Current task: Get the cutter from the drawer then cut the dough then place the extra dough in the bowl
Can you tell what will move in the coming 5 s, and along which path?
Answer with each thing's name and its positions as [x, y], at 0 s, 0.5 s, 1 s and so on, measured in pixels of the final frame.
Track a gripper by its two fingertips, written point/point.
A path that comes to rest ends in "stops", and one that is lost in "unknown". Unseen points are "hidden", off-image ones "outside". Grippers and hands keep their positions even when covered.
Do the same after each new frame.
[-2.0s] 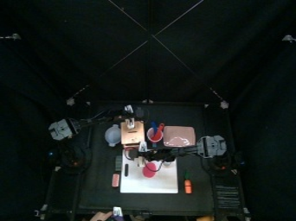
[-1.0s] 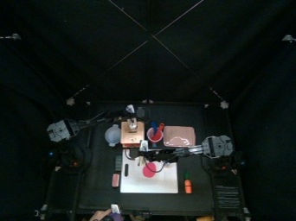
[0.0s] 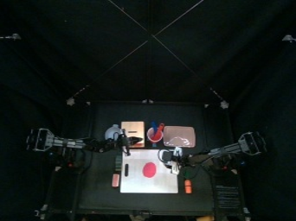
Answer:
round metal cutter: [167, 163] [167, 163] [162, 164] [153, 167] [150, 168] stops
left gripper: [142, 140]/[142, 138] [136, 143]/[136, 142] [132, 145]/[132, 144] [131, 146]/[131, 144] [130, 146]/[130, 144] [131, 146]/[131, 144] [132, 150]/[132, 146] [138, 164]/[137, 155] [143, 168]/[143, 160] [145, 170]/[145, 162] [147, 170]/[147, 166]
right gripper: [165, 167]/[166, 159] [165, 166]/[165, 160] [160, 166]/[161, 161] [151, 169]/[151, 164] [148, 170]/[148, 166] [148, 172]/[148, 165] [150, 172]/[151, 163] [157, 169]/[157, 161] [157, 168]/[157, 161] [156, 170]/[156, 163] [153, 172]/[153, 166]

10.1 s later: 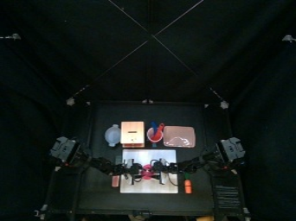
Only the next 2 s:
right gripper: [150, 176]/[150, 167] [149, 174]/[149, 166] [148, 174]/[148, 166] [146, 174]/[146, 167] [145, 173]/[145, 167]

